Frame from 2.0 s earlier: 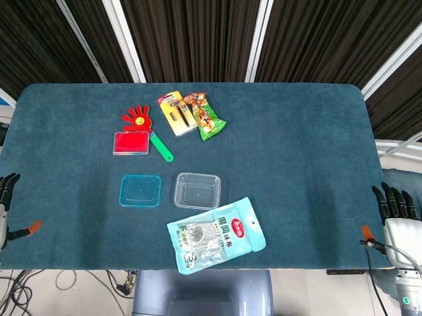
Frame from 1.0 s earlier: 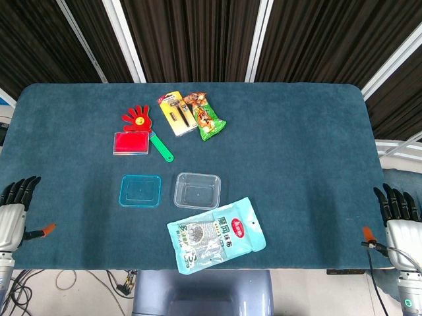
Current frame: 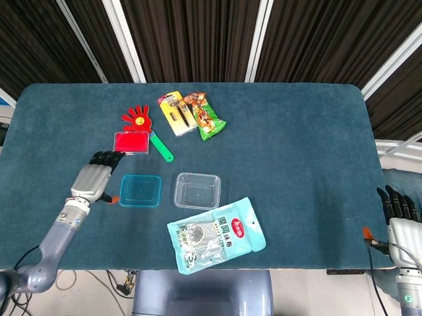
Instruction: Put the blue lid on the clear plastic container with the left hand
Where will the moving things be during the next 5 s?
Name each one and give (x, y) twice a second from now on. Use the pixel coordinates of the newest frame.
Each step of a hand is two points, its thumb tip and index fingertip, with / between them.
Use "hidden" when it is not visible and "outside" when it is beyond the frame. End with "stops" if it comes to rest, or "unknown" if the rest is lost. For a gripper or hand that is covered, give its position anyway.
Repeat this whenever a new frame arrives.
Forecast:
blue plastic lid: (140, 191) (140, 191) (140, 191) (140, 191) (140, 191) (140, 190) (140, 190) (140, 190) (144, 186) (156, 180) (182, 176)
left robot hand: (119, 198)/(125, 153) (133, 209)/(142, 167) (136, 210)/(146, 169) (137, 210)/(148, 170) (138, 211)/(149, 170) (138, 210)/(148, 169) (138, 209)/(150, 169) (138, 209)/(150, 169) (141, 206)/(152, 165) (153, 200)/(164, 157) (175, 197)/(191, 153)

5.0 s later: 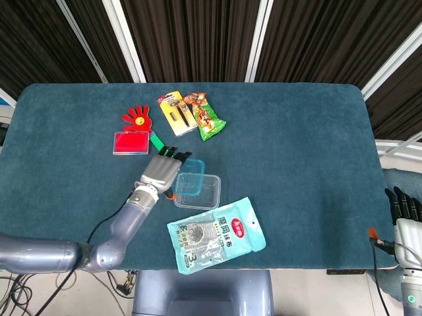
blue plastic lid: (182, 176) (194, 186) (197, 188) stops
left robot hand: (175, 197)/(191, 153) (190, 205)/(203, 163) (190, 208)/(205, 165) (192, 210)/(207, 168) (194, 211)/(209, 169) (194, 211)/(210, 170) (195, 211)/(210, 170) (194, 211)/(208, 170) stops

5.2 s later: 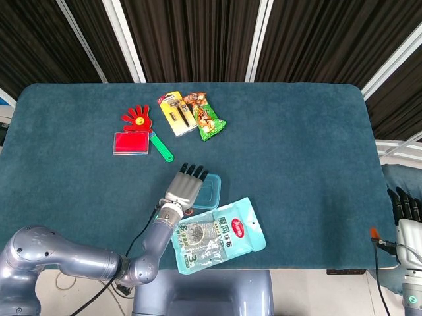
left robot hand: (191, 212)/(208, 171) (195, 208)/(215, 168) (205, 188)/(217, 164) (210, 177)/(217, 161) (215, 178)/(220, 164) (216, 180)/(222, 168) (215, 181)/(222, 171) (215, 182)/(222, 172) (216, 183)/(224, 172) (217, 193)/(226, 180) (213, 202)/(220, 191)

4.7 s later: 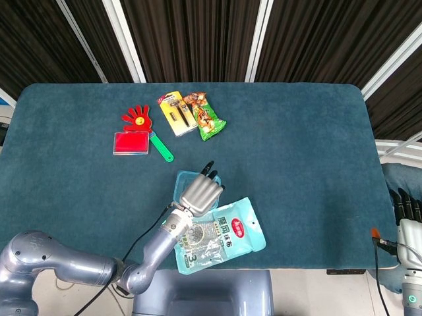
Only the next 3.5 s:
left robot hand: (215, 200)/(224, 188) (211, 203)/(218, 192) (214, 205)/(221, 194) (216, 207)/(223, 197) (217, 208)/(224, 197) (213, 205)/(221, 194) (166, 182)/(174, 154) (84, 202)/(80, 170)

